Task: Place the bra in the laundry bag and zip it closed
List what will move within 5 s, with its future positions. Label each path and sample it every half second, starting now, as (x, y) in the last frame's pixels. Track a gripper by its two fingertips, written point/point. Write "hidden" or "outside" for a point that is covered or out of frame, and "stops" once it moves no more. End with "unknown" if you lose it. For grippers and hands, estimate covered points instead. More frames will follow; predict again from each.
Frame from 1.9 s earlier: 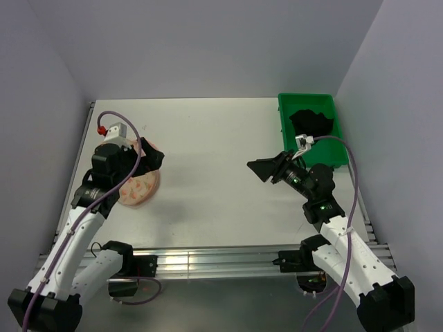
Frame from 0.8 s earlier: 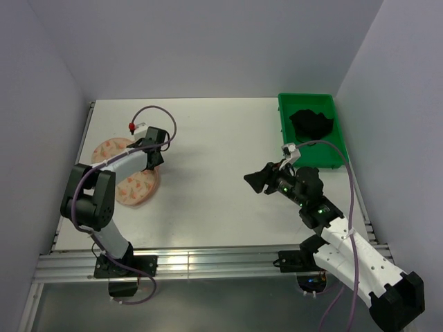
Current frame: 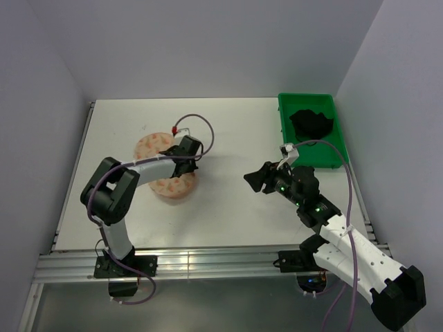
pink patterned laundry bag: (165, 165) (192, 164) (188, 162) (179, 164) (173, 169) (177, 173) stops
robot's left gripper: (189, 166)/(189, 166) (206, 166)/(206, 166) (158, 151)/(158, 151) (121, 187)/(134, 172) (149, 176)/(158, 168) (175, 169)/(175, 169) (172, 158)/(176, 155) (182, 159)/(187, 158) (185, 165)/(192, 167) (187, 170)/(194, 172) (186, 169)/(193, 172)
robot's right gripper: (244, 175)/(254, 174) (244, 172)/(256, 173) (222, 172)/(234, 173) (212, 170)/(224, 171) (213, 169)/(222, 170) (221, 179)/(221, 179) (217, 179)/(228, 180) (286, 130)/(287, 130) (302, 125)/(310, 128) (298, 120)/(306, 121) (303, 123)/(310, 123)

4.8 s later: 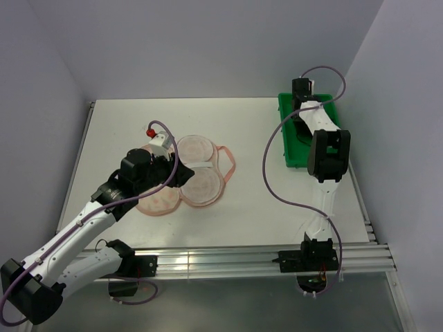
black bra: (309, 125) (309, 125) (307, 121) (292, 96) (259, 125) (244, 181) (238, 194) (236, 197) (235, 180) (226, 192) (215, 208)
robot's left gripper: (186, 170)/(193, 172) (186, 169)/(193, 171) (186, 169)/(193, 171) (185, 168)/(192, 170) (191, 167)/(199, 168) (209, 165)/(219, 168) (222, 169)/(233, 174) (233, 171)/(237, 173) (231, 164)/(231, 164) (225, 169)/(225, 169) (211, 190)/(211, 190)
robot's right gripper: (302, 121)/(309, 121) (304, 124)/(310, 123) (310, 123)/(310, 123) (313, 80)/(313, 80) (264, 135)/(264, 135) (250, 182)/(250, 182) (239, 189)/(239, 189) (237, 186)/(237, 186) (232, 186)/(244, 176) (236, 176)/(240, 152) (234, 177)/(232, 154)

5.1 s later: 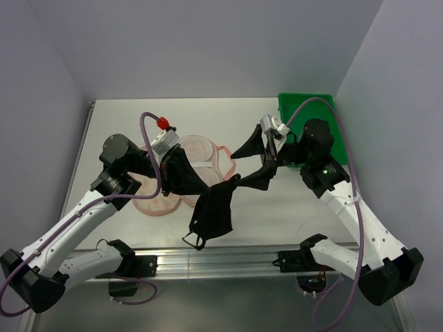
black bra: (213, 210) (212, 213) (212, 211) (207, 206) (209, 186) (208, 183) (207, 174) (209, 171) (209, 170) (206, 172) (205, 181)
robot's left gripper: (210, 192)/(210, 192) (211, 195)/(211, 195) (212, 195)/(212, 195) (210, 172)/(209, 189) (189, 180)/(193, 187) (170, 171)/(186, 174) (187, 181)/(194, 181) (184, 182)/(192, 183) (190, 181)/(196, 181) (196, 178)/(198, 178) (201, 167)/(201, 167)
robot's right gripper: (235, 182)/(231, 157) (225, 200)/(216, 175) (220, 198)/(215, 184) (212, 182)/(212, 182) (213, 166)/(213, 166) (219, 161)/(219, 161) (221, 156)/(221, 156) (223, 155)/(223, 155) (222, 154)/(222, 154) (220, 156)/(220, 156) (219, 172)/(233, 161)

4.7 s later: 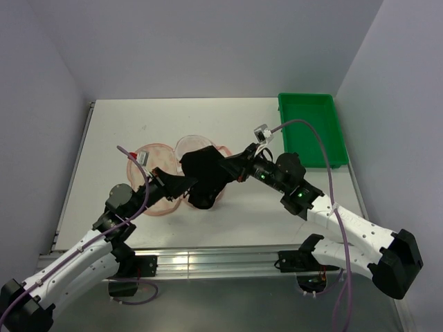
black bra: (205, 175) (205, 186) (211, 196) (219, 202) (218, 205) (210, 196) (196, 179) (187, 169) (191, 172) (193, 172) (195, 173)
robot's left gripper: (196, 178)/(196, 178) (208, 156)/(208, 156) (209, 195)/(209, 195) (211, 201)/(211, 201) (208, 193)/(211, 200) (185, 168)/(203, 183) (158, 148)/(182, 156) (153, 144)/(178, 150) (157, 145)/(182, 150) (163, 146)/(185, 150) (172, 160)/(187, 160)
robot's right gripper: (218, 160)/(218, 160) (234, 171)/(248, 154) (225, 184)/(227, 158) (221, 197)/(212, 173) (212, 192)/(212, 192) (203, 175)/(203, 175) (188, 151)/(188, 151) (184, 143)/(184, 143) (191, 147)/(191, 147) (191, 140)/(191, 140) (197, 145)/(197, 145)

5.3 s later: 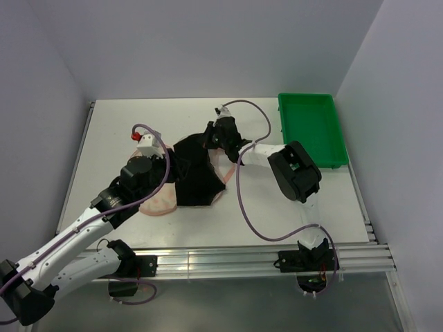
pink patterned laundry bag: (176, 175) (176, 175) (176, 175) (176, 175) (176, 175) (176, 175) (177, 175) (178, 174) (188, 170) (194, 173) (194, 181)
black bra: (197, 172) (197, 171) (197, 171) (197, 171) (197, 171) (197, 171) (197, 171) (197, 171) (198, 170) (198, 174) (198, 181)
robot's left gripper: (177, 161)/(189, 161) (178, 166)/(189, 165) (175, 171)/(187, 169) (138, 175)/(146, 168) (120, 194)/(126, 187) (127, 196)/(134, 189) (132, 192)/(133, 191) (137, 183)/(137, 183) (158, 165)/(158, 165) (190, 167)/(190, 167) (207, 172)/(215, 171)
robot's right gripper: (199, 140)/(199, 140) (201, 141)/(206, 142) (201, 138)/(217, 141) (212, 159)/(212, 159) (217, 168)/(217, 168) (220, 170)/(223, 170) (229, 175)/(232, 175) (230, 179)/(233, 179) (224, 175)/(226, 175) (219, 175)/(220, 175) (216, 176)/(222, 176)

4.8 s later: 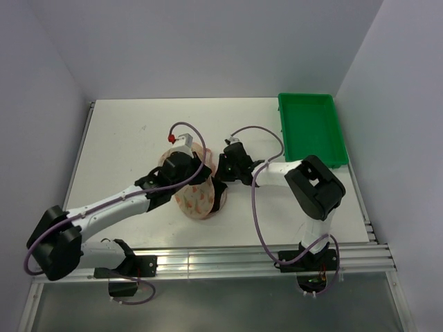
pink patterned laundry bag: (194, 180) (193, 185) (190, 185) (190, 185) (191, 180) (194, 170) (193, 170) (193, 170) (196, 169) stops
robot's left gripper: (209, 170)/(210, 170) (201, 151)/(213, 148) (157, 143)/(169, 136) (158, 156)/(167, 150) (158, 176)/(161, 173) (154, 183)/(164, 176) (151, 194)/(163, 185) (157, 188)/(161, 184) (167, 195)/(173, 190) (170, 201)/(181, 192) (176, 205)/(186, 197)
robot's right gripper: (216, 176)/(219, 176) (221, 173)/(235, 174) (214, 211)/(232, 210) (210, 210)/(222, 209) (221, 186)/(223, 186) (220, 135)/(235, 138) (208, 197)/(221, 198) (208, 172)/(218, 177) (206, 153)/(220, 156) (200, 195)/(211, 198) (199, 187)/(203, 189)

